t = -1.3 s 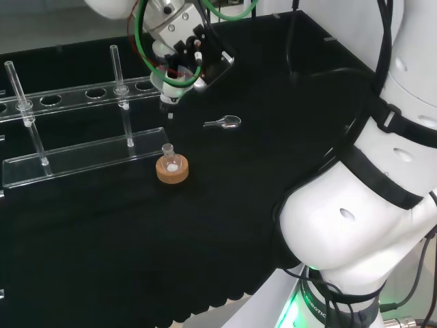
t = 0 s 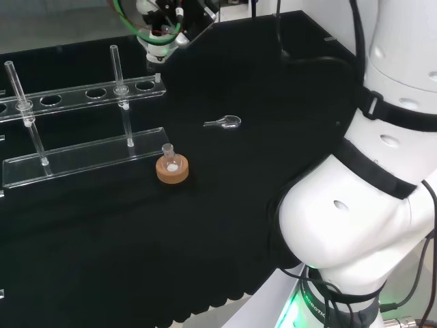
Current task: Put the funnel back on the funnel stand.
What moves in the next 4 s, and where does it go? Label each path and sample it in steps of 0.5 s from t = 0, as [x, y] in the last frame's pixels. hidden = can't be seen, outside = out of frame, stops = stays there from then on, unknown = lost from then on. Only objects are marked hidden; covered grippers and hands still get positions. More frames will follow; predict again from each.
translucent plastic funnel: [156, 48] [148, 49] [140, 51] [143, 52] [147, 58] [146, 69] [145, 80] stops
robot's hand: [148, 51] [133, 53] [131, 54] [133, 55] [137, 63] [136, 69] [130, 74] [125, 68] [135, 46]

